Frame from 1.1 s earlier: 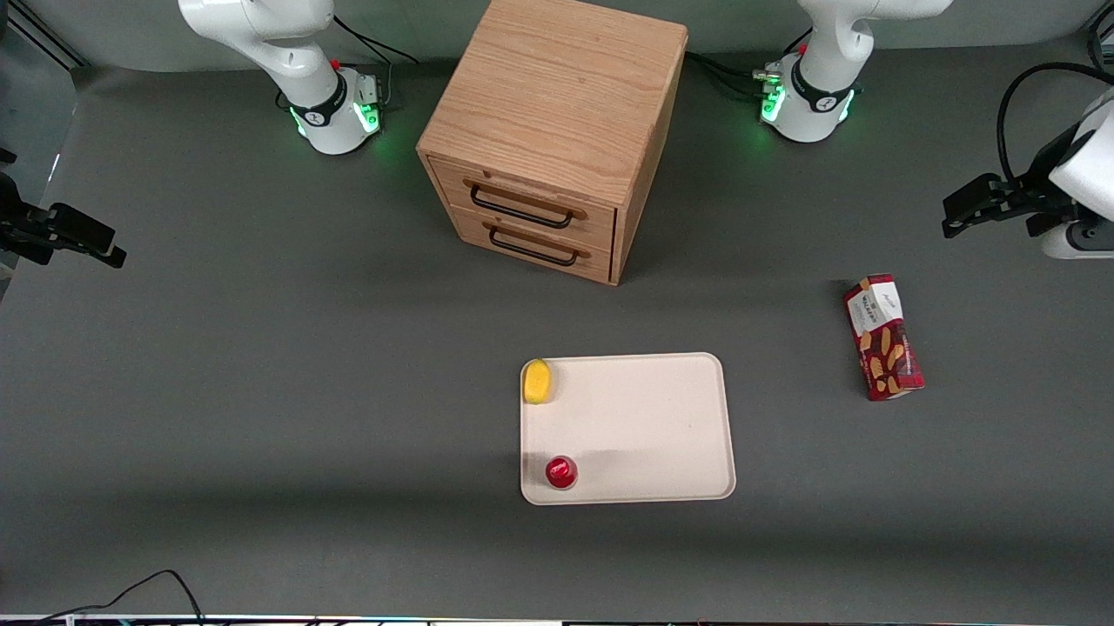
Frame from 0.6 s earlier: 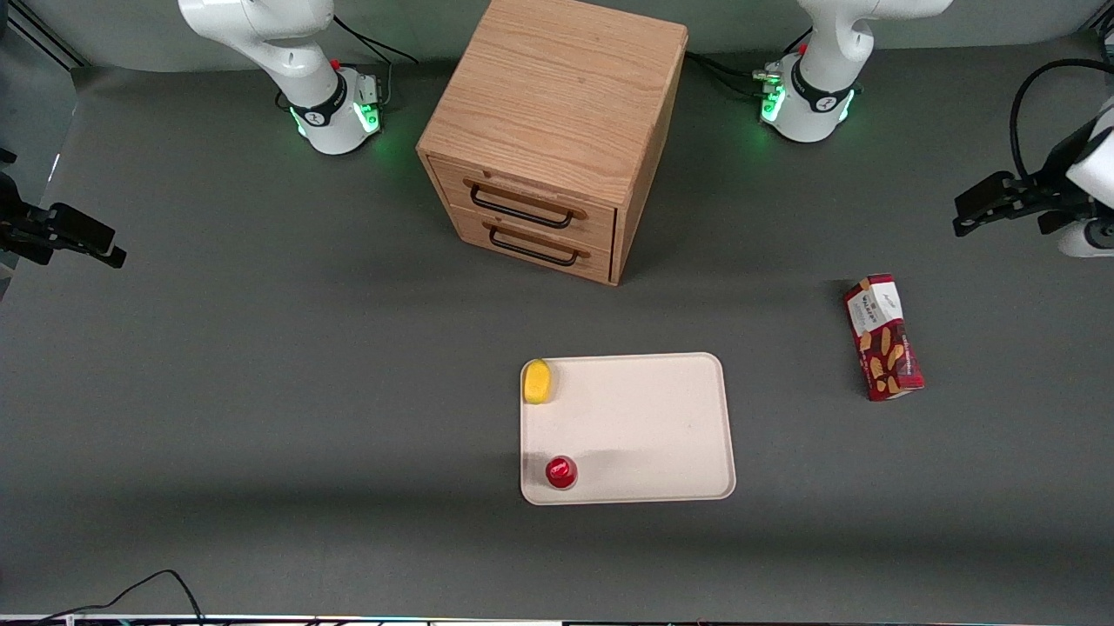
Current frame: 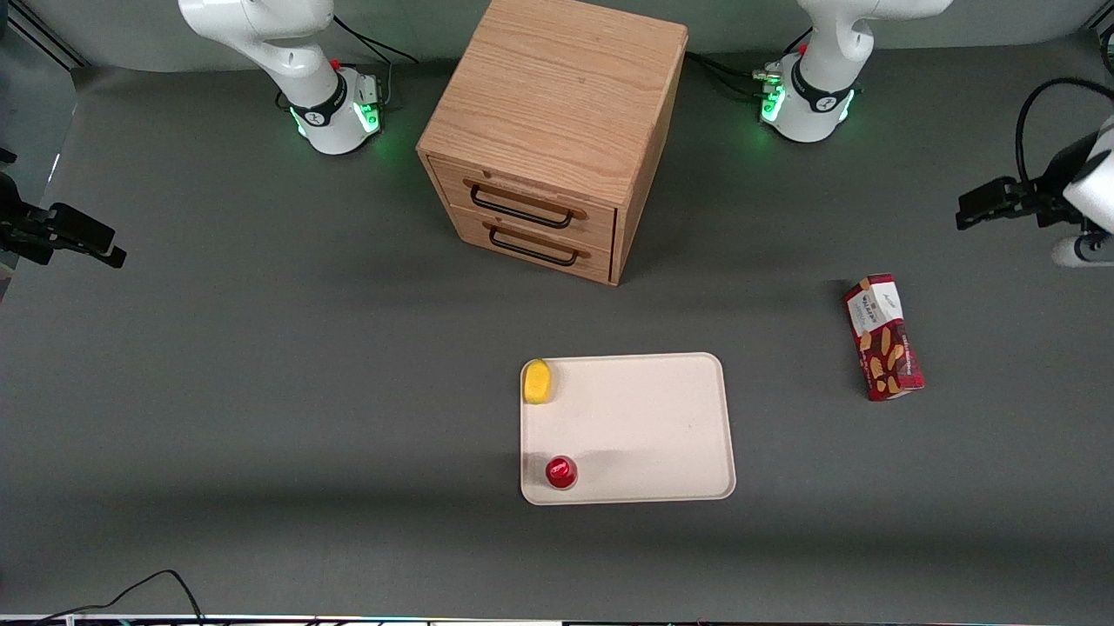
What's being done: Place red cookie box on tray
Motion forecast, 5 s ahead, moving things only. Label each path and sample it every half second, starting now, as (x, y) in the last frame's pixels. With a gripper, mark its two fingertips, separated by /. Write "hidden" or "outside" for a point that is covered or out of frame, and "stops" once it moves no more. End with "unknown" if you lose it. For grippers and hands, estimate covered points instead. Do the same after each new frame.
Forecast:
red cookie box: (884, 337) (884, 337) (884, 337) (884, 337) (883, 331) (876, 304) (817, 292) (715, 354) (688, 396) (686, 410) (686, 410)
gripper: (961, 223)/(1036, 220) (920, 288)/(979, 283) (879, 322)/(931, 321) (871, 347)/(913, 347) (885, 349)/(889, 349) (888, 317)/(891, 317) (827, 294)/(831, 293) (712, 378)/(715, 376) (692, 413)/(695, 412) (689, 422)/(696, 418) (692, 417)/(736, 396)

